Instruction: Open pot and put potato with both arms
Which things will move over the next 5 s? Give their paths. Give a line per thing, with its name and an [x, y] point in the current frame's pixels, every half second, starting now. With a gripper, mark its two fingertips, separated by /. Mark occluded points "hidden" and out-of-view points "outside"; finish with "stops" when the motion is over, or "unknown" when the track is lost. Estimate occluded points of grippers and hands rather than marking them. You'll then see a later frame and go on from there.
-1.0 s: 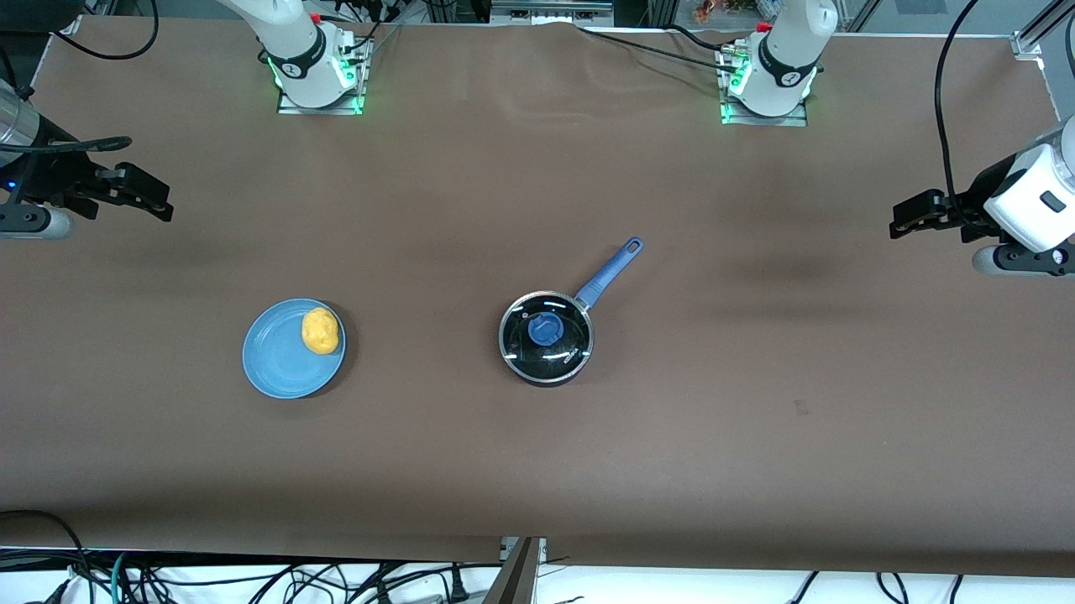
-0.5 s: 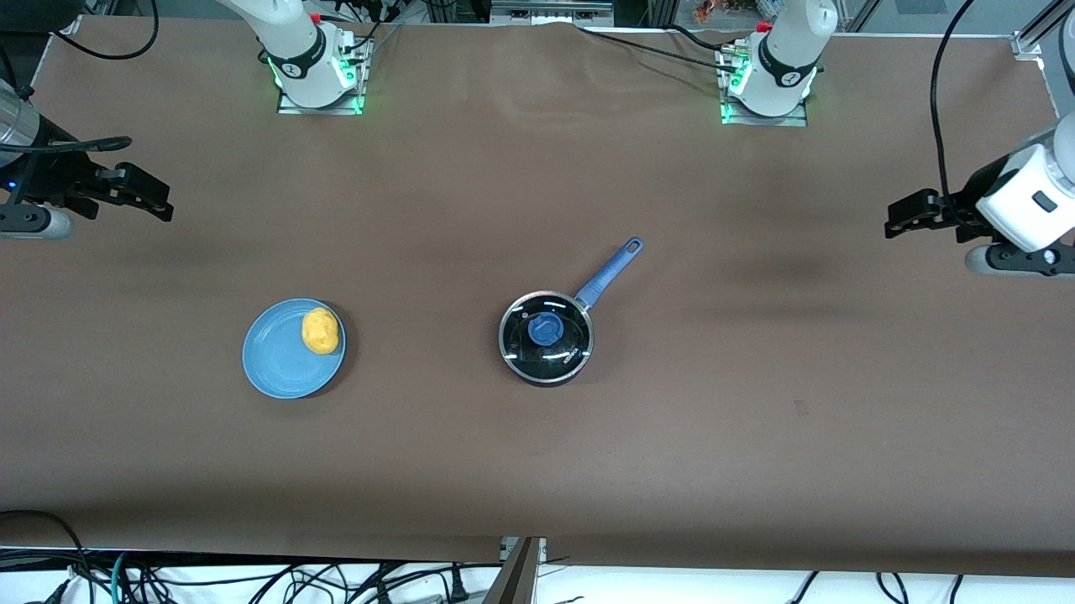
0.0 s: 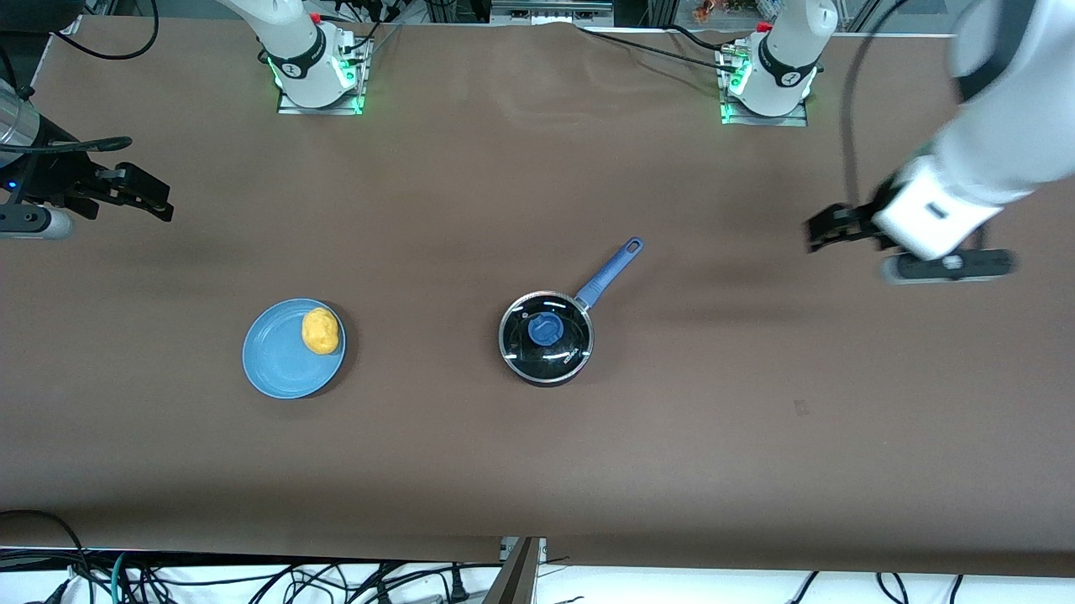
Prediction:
robot's left gripper: [816, 245]/[880, 242] [644, 285]/[697, 273] [547, 291]/[595, 276] [530, 323]/[576, 307] [524, 336]/[570, 320] [521, 333]/[567, 317] [526, 336]/[570, 319] stops
robot's right gripper: [99, 213]/[167, 215] [99, 213]/[167, 215] [100, 213]/[167, 215] [105, 218]/[172, 220] [109, 222]/[176, 224] [127, 224]/[189, 225] [164, 246]/[222, 248] [232, 273]/[287, 270] [267, 316]/[316, 310] [279, 326]/[326, 321] [286, 327]/[331, 323]

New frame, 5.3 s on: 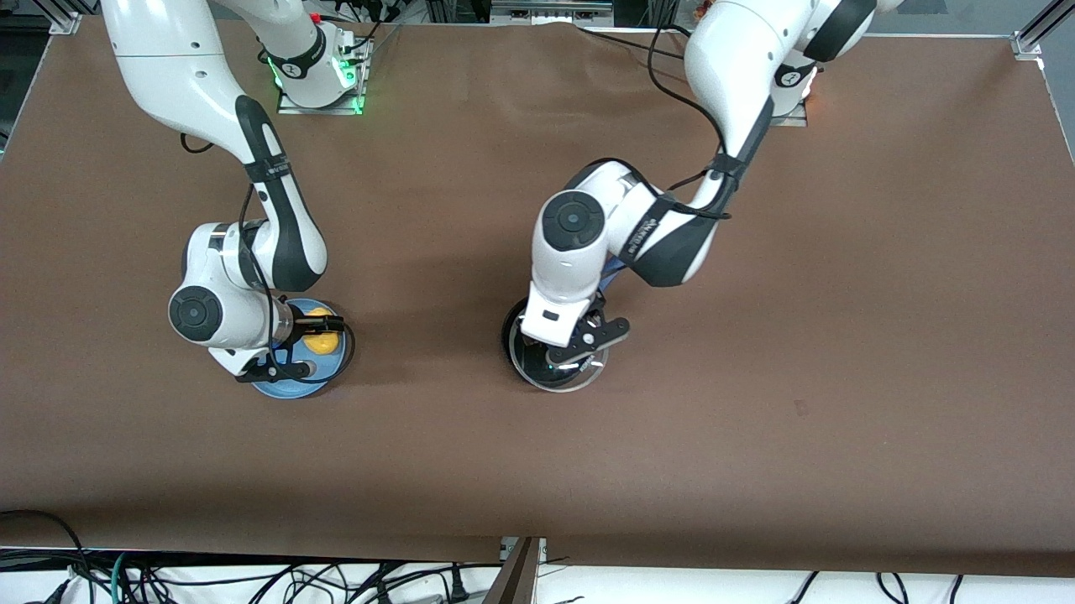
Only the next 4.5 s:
glass lid with blue knob: [558, 347] [655, 363] [756, 376] [828, 364] [853, 349] stops
yellow potato: [321, 331] [322, 331] [327, 331] [412, 314] [491, 320] [525, 339] [537, 329] [541, 328] [543, 334] [545, 339]
robot's left gripper: [541, 341]/[573, 327] [633, 371]/[669, 363] [743, 367]/[780, 369] [824, 352]/[858, 361] [853, 335]/[885, 344] [845, 328]/[885, 339] [856, 324]/[906, 335] [878, 285]/[937, 292] [908, 243]/[973, 248] [895, 235]/[960, 236]
robot's right gripper: [291, 331]/[335, 327] [300, 332]/[330, 329] [308, 333]/[337, 331] [386, 313]/[415, 317] [480, 314]/[508, 325] [511, 318]/[541, 331] [474, 328]/[517, 347] [349, 320]/[399, 338] [205, 249]/[263, 258] [147, 201]/[209, 206]

